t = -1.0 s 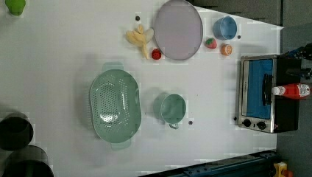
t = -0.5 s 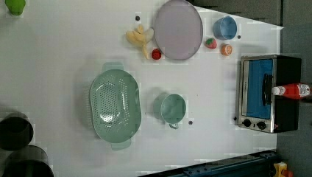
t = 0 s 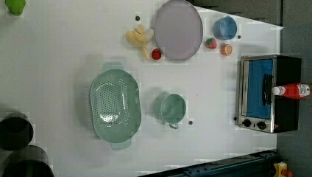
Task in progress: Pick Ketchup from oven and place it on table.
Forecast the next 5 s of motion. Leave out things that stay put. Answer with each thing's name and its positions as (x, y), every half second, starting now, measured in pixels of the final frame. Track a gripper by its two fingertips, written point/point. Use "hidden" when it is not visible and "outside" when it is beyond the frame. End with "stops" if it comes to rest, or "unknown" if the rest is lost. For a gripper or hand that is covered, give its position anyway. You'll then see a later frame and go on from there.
red ketchup bottle: (293, 91) (293, 91) (293, 91) (293, 91) (292, 91) (294, 89) (299, 85) (308, 80) (308, 78) (258, 82) (226, 92)
black robot gripper: outside outside outside (300, 84)/(301, 104) (293, 83)/(292, 100) (295, 81)/(293, 98) (298, 80)/(296, 97) outside outside (245, 67)/(260, 84) (222, 80)/(236, 93)

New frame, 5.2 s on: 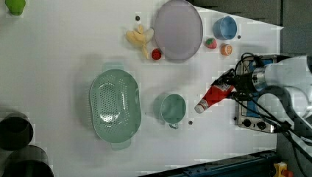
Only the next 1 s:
red ketchup bottle: (215, 95) (206, 100) (203, 100)
black robot gripper: (211, 85)/(225, 97) (203, 89)/(216, 103) (208, 81)/(221, 97)

